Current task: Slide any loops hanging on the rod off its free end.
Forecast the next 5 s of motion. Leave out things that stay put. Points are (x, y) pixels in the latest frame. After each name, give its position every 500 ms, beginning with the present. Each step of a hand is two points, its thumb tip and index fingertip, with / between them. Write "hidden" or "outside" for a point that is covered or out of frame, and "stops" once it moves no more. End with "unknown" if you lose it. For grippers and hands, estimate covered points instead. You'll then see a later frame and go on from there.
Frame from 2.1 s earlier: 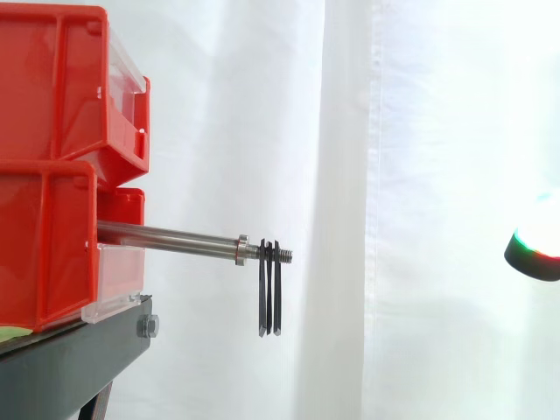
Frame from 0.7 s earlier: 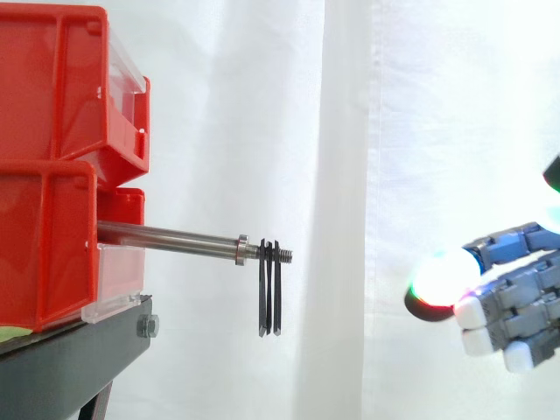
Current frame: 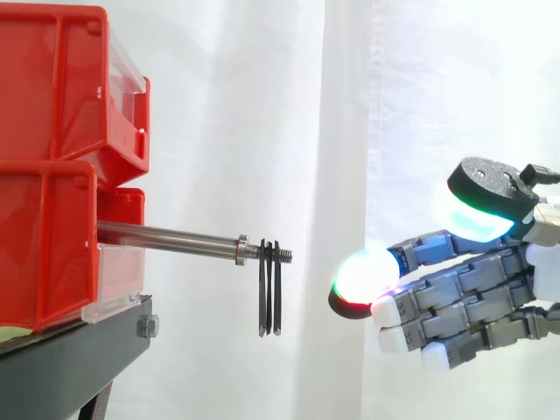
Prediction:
black square loop: (263, 288) (263, 288) (263, 288) (263, 288) (263, 288) (263, 288) (263, 288) (263, 288) (265, 283) (257, 278) (251, 279)
robot hand: (448, 207)/(338, 297) (415, 238)/(308, 328) (396, 359)/(283, 418) (357, 335)/(243, 416) (339, 336)/(230, 394) (321, 337)/(216, 373) (306, 320)/(206, 345) (295, 319)/(202, 343) (298, 323)/(190, 355) (305, 305)/(183, 357) (304, 289)/(185, 351)

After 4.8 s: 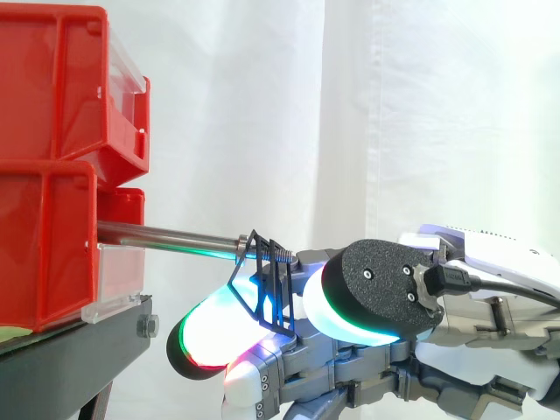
black square loop: (248, 276) (254, 282) (262, 286) (287, 284) (289, 294) (300, 377) (343, 343) (381, 315) (409, 305) (430, 307) (466, 313)
black square loop: (270, 284) (274, 286) (277, 288) (292, 285) (295, 293) (309, 375) (352, 342) (392, 316) (421, 308) (440, 309) (485, 321)
black square loop: (282, 288) (284, 287) (284, 288) (297, 287) (299, 294) (315, 377) (358, 345) (400, 321) (430, 313) (448, 312) (506, 346)
robot hand: (307, 293)/(183, 356) (300, 283)/(187, 344) (292, 283)/(193, 337) (291, 303)/(230, 334) (291, 313)/(233, 345) (311, 388)/(248, 418) (348, 327)/(299, 394) (386, 289)/(345, 373) (410, 286)/(376, 365) (415, 280)/(395, 366) (470, 290)/(431, 372)

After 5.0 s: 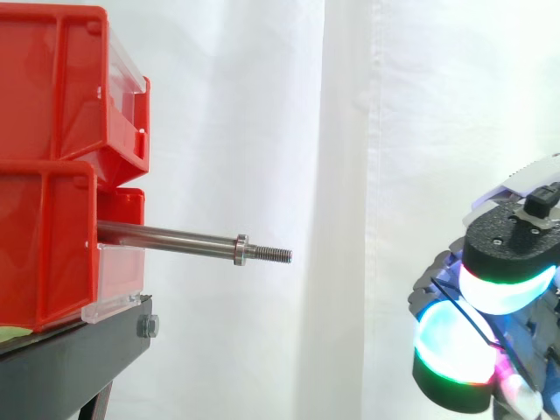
black square loop: (466, 313) (490, 322) (479, 298) (468, 272) (467, 263) (473, 265) (477, 267) (484, 326) (465, 343) (439, 318) (439, 317)
black square loop: (485, 321) (506, 332) (505, 312) (486, 278) (482, 267) (487, 269) (489, 271) (496, 330) (477, 353) (452, 332) (450, 329)
black square loop: (506, 346) (522, 347) (529, 331) (497, 286) (490, 270) (497, 273) (501, 275) (506, 335) (485, 360) (458, 339) (456, 337)
robot hand: (470, 290)/(431, 372) (456, 272)/(454, 382) (461, 274)/(437, 353) (437, 236)/(429, 324) (428, 223)/(427, 312) (429, 225)/(430, 311) (430, 227)/(432, 311) (441, 284)/(434, 366) (429, 302)/(413, 382) (416, 281)/(388, 358) (417, 281)/(388, 356)

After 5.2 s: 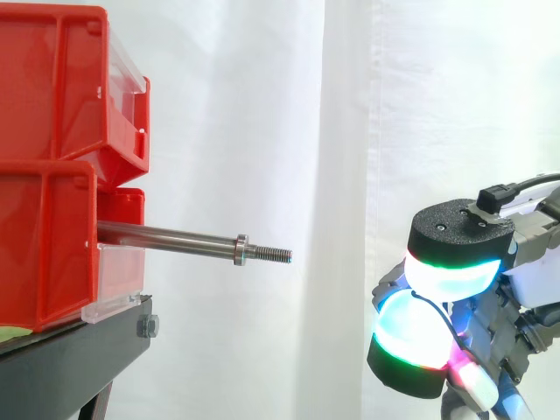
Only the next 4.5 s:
black square loop: (438, 316) (444, 312) (449, 308) (450, 312) (450, 308) (451, 308) (453, 310) stops
black square loop: (449, 327) (454, 319) (458, 310) (464, 316) (467, 309) (469, 309) (469, 311) stops
black square loop: (455, 335) (459, 322) (464, 310) (470, 318) (476, 310) (477, 309) (476, 311) stops
robot hand: (416, 279)/(388, 355) (411, 272)/(391, 354) (406, 265)/(393, 354) (408, 270)/(393, 354) (404, 268)/(394, 352) (405, 268)/(395, 352) (407, 269)/(396, 352) stops

